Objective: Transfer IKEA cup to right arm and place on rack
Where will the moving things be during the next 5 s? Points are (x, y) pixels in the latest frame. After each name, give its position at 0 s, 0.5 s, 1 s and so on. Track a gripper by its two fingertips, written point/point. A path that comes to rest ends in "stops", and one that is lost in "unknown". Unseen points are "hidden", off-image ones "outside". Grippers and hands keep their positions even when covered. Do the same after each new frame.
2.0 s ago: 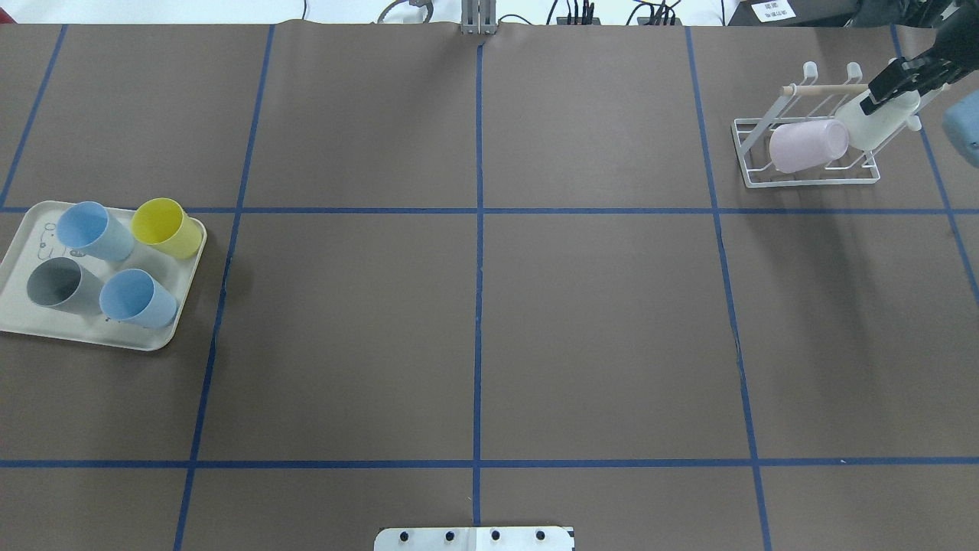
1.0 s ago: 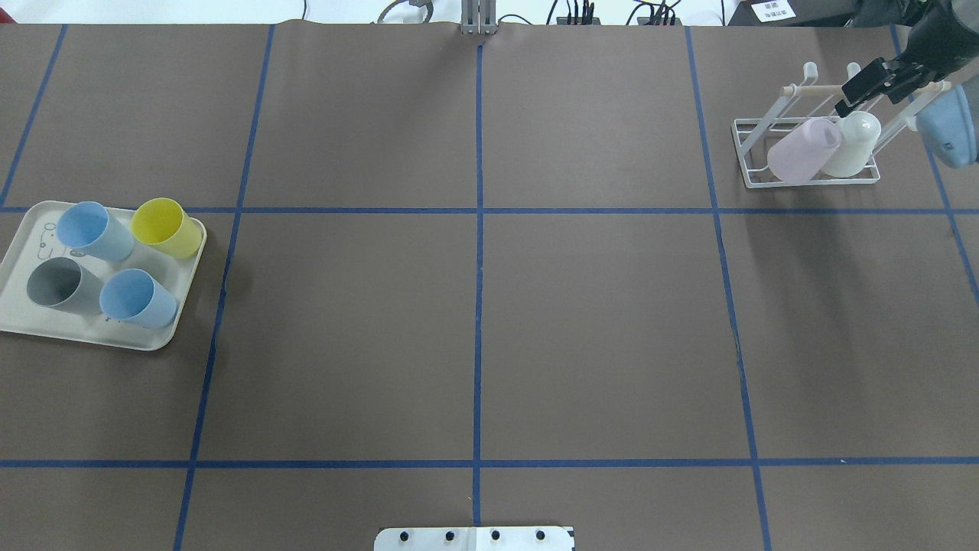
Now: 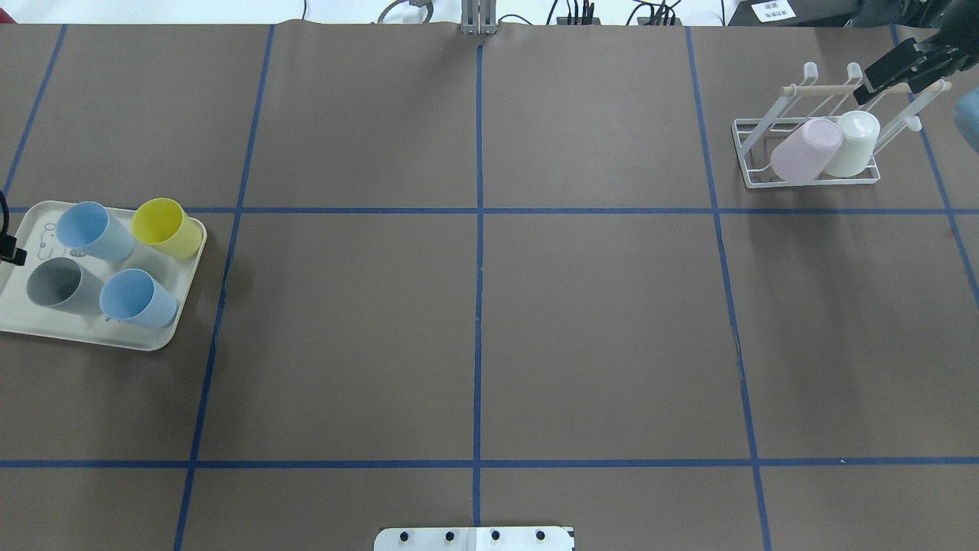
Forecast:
grey cup: (66, 286) (66, 286) (67, 286) (52, 268) (31, 245) (33, 206) (159, 177) (320, 186) (430, 220) (476, 238) (507, 246)
robot's left gripper: outside/(17, 251) outside/(47, 284) (14, 290)/(57, 295) (48, 291)/(56, 292) (1, 248)/(2, 248) outside (90, 181)/(91, 180) (278, 202)/(280, 201) (389, 243)/(390, 241) (448, 275)/(448, 273) (480, 297)/(480, 295)
robot's right gripper: (857, 99)/(907, 88) (861, 103)/(910, 92) (870, 117)/(920, 106) (879, 132)/(929, 120) (877, 134)/(927, 124) (851, 142)/(903, 137) (787, 161)/(842, 165) (712, 154)/(754, 180) (707, 162)/(720, 199) (705, 188)/(685, 235) (683, 243)/(645, 288)

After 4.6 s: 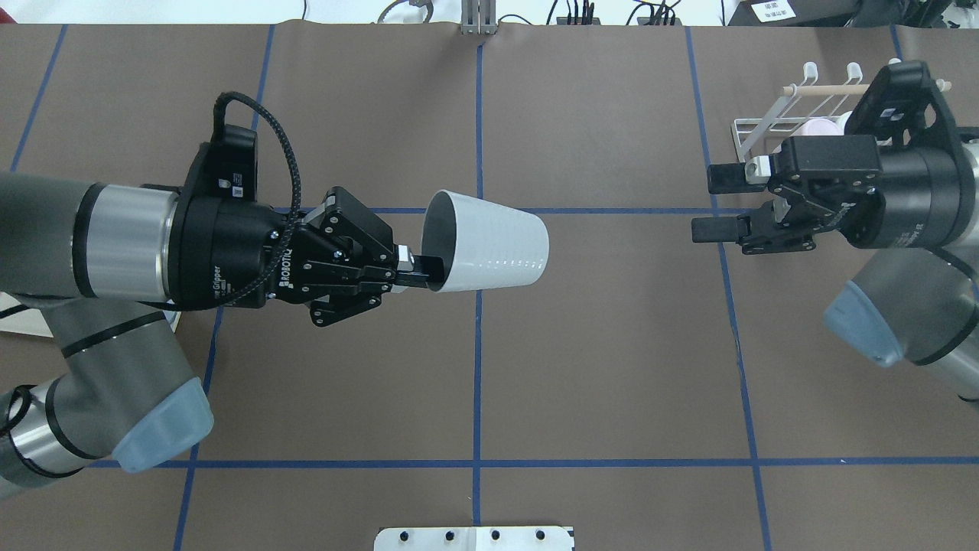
grey cup: (485, 242) (513, 247) (541, 252) (563, 258) (573, 267) (578, 277) (578, 279) (579, 278) (599, 253) (619, 228) (642, 196)
robot's left gripper: (457, 280)/(458, 278) (488, 296)/(488, 294) (510, 291)/(510, 289) (528, 292)/(529, 290) (535, 301)/(535, 299) (540, 312)/(540, 310) (541, 313)/(541, 312) (541, 313)/(541, 311) (505, 296)/(506, 251) (334, 220)/(339, 153) (162, 151)/(193, 111)
robot's right gripper: (703, 200)/(676, 247) (678, 248)/(639, 293) (670, 253)/(630, 299) (650, 247)/(609, 295) (639, 245)/(600, 294) (629, 242)/(592, 290) (621, 244)/(588, 288) (613, 250)/(587, 284) (616, 247)/(589, 281) (635, 221)/(614, 248) (661, 179)/(660, 197)

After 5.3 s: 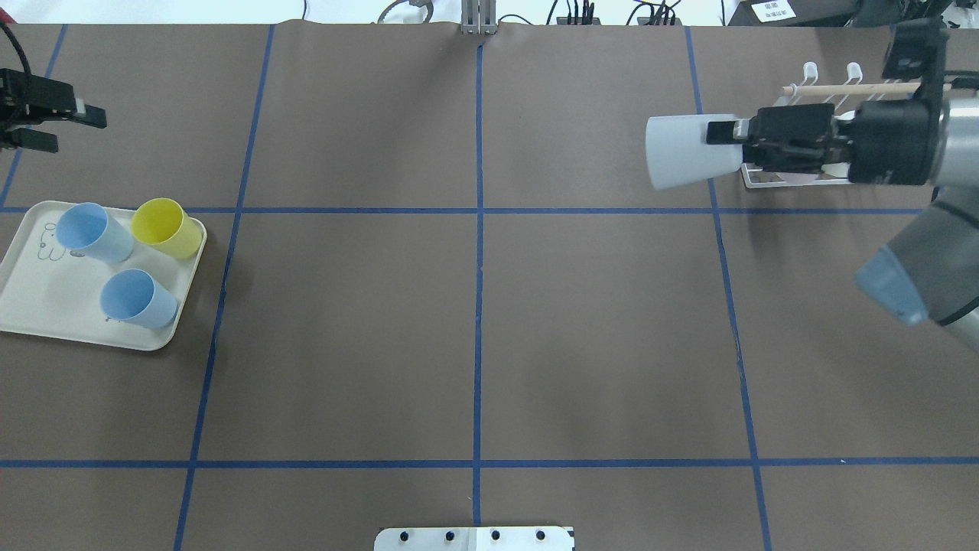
grey cup: (693, 150) (838, 95) (916, 101) (960, 105) (976, 98) (961, 104) (946, 107) (938, 107) (929, 114) (920, 124) (914, 131)
robot's left gripper: (72, 140)/(114, 115) outside/(30, 140) outside/(13, 155) stops
robot's right gripper: (705, 135)/(713, 152) (847, 71)/(865, 83) (952, 93)/outside outside outside (963, 85)/outside (937, 94)/(975, 82) (925, 97)/(962, 85) (920, 103)/(956, 92) (907, 116)/(942, 104) (903, 122)/(947, 107)

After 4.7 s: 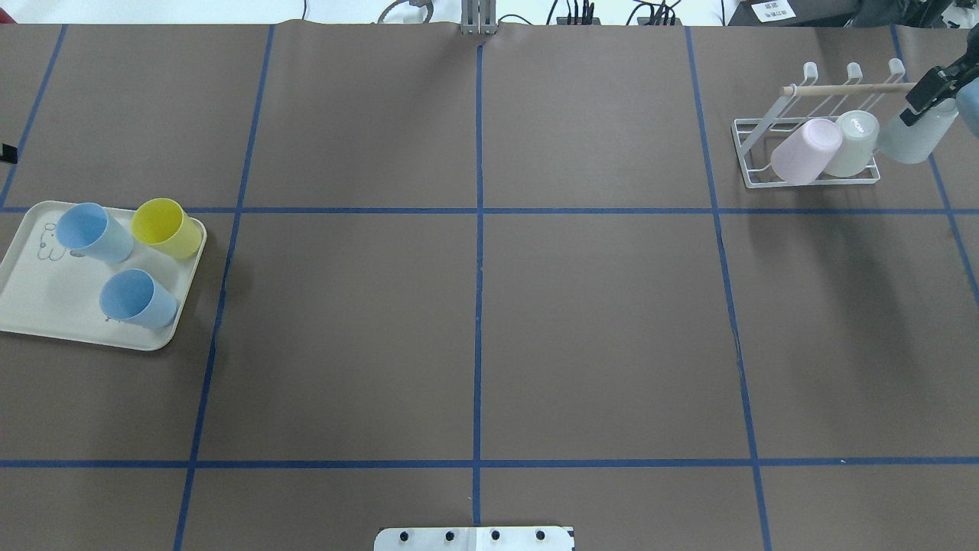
light blue cup: (95, 231) (95, 231) (95, 231) (95, 231) (95, 231) (99, 240) (78, 218) (45, 168) (72, 130) (197, 141) (325, 185)
robot's left gripper: outside/(14, 157) outside/(10, 163) outside/(28, 182) (12, 215)/(69, 215) (37, 233)/(79, 233) (63, 241)/(80, 241) (62, 228)/(64, 228) (7, 171)/(9, 171) (30, 139)/(31, 138) (180, 151)/(181, 150) (298, 204)/(300, 203)
robot's right gripper: (905, 121)/(941, 108) (901, 120)/(949, 102) (899, 105)/(948, 87) (904, 111)/(952, 94) (904, 111)/(952, 95) (901, 112)/(949, 96) (876, 114)/(924, 100) (802, 103)/(856, 97) (707, 105)/(763, 114) (627, 114)/(675, 141) (590, 117)/(630, 155)

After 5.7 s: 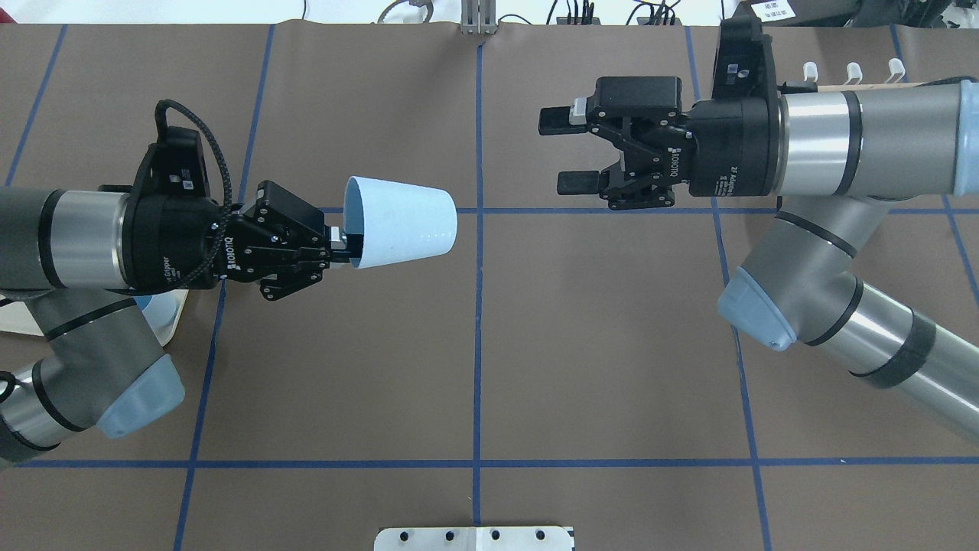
light blue cup: (399, 222) (421, 231) (443, 234) (462, 237) (470, 248) (486, 254) (489, 257) (489, 256) (488, 254) (529, 200) (574, 140)
robot's left gripper: (377, 248)/(377, 247) (391, 255)/(391, 253) (425, 270)/(425, 267) (439, 273)/(439, 271) (448, 286)/(447, 284) (462, 291)/(461, 288) (467, 295)/(467, 292) (467, 292)/(467, 290) (466, 286)/(465, 277) (391, 244)/(372, 169) (271, 188)/(270, 116)
robot's right gripper: (539, 125)/(556, 180) (525, 149)/(528, 208) (509, 180)/(508, 235) (502, 195)/(500, 249) (506, 204)/(500, 256) (504, 202)/(496, 255) (498, 208)/(491, 254) (497, 209)/(491, 254) (494, 213)/(489, 252) (499, 202)/(494, 240) (547, 125)/(551, 154)

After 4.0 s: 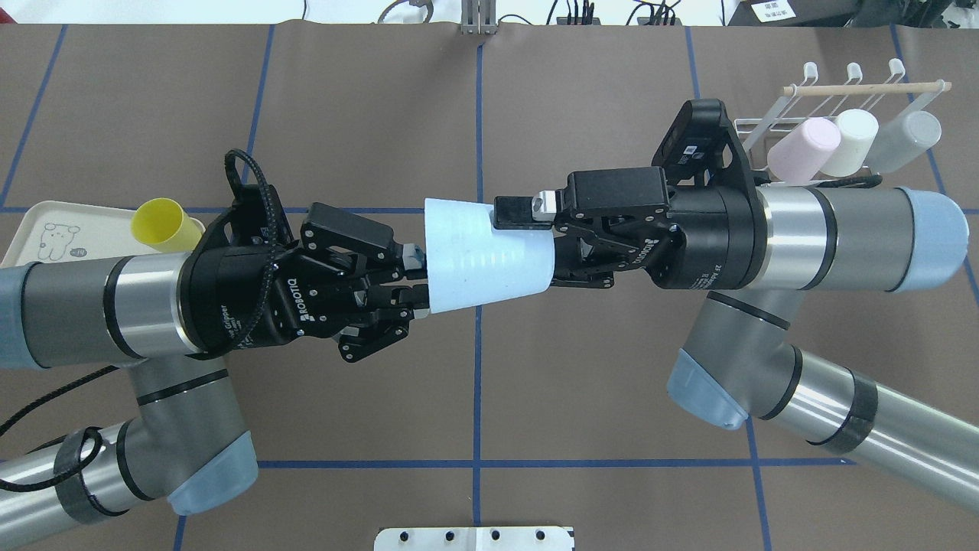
light blue cup: (488, 254) (533, 194) (578, 135) (655, 85) (766, 46) (851, 16) (850, 15) (838, 31) (835, 36) (831, 38) (827, 43)
robot's left gripper: (465, 284)/(463, 271) (377, 240)/(354, 158) (262, 183)/(264, 115) (173, 138)/(198, 90) (106, 115)/(146, 82) (66, 122)/(109, 96) (38, 123)/(83, 102) (33, 126)/(79, 105) stops
robot's right gripper: (494, 213)/(489, 252) (500, 199)/(495, 237) (556, 117)/(561, 145) (646, 46)/(666, 60) outside/(811, 3) (842, 1)/(879, 1) outside (816, 23)/(855, 17) (813, 29)/(850, 23) (811, 28)/(848, 22) (804, 36)/(841, 29)

